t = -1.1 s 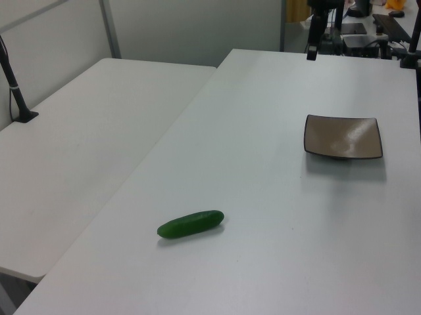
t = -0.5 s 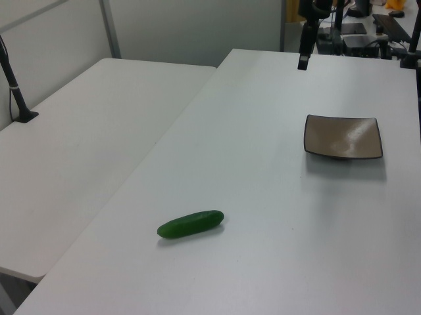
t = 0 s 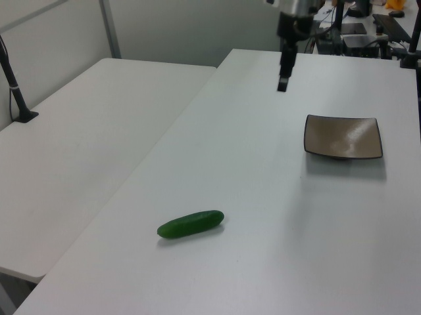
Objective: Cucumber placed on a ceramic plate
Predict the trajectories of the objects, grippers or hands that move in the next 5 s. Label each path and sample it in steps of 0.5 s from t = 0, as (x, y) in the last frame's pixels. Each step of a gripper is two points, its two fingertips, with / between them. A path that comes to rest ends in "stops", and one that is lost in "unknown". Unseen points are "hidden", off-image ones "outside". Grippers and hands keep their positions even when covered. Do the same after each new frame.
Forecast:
green cucumber: (191, 224) (191, 224) (191, 224) (191, 224) (191, 224) (191, 224) (190, 225) (189, 222) (186, 213) (209, 163) (256, 123)
gripper: (285, 79)/(283, 91) (237, 99)/(236, 114) (207, 128)/(206, 145) (198, 162)/(197, 182) (194, 183)/(194, 205) (198, 200)/(199, 224) (199, 213)/(201, 233) (199, 220)/(200, 232) (196, 208)/(197, 221) (217, 161)/(218, 172) (264, 121)/(263, 130)

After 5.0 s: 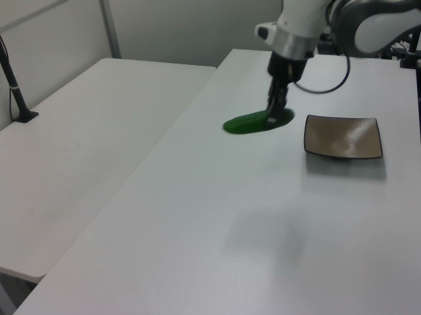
green cucumber: (259, 121) (300, 107) (323, 111) (335, 121) (338, 127) (342, 133) (343, 141) stops
gripper: (266, 119)/(266, 129) (310, 102)/(309, 111) (334, 106)/(333, 115) (343, 118)/(342, 126) (348, 125)/(346, 133) (349, 119)/(346, 134) (348, 106)/(344, 123) (342, 68)/(336, 84) (346, 36)/(339, 51) (336, 34)/(325, 45) (315, 39)/(303, 49)

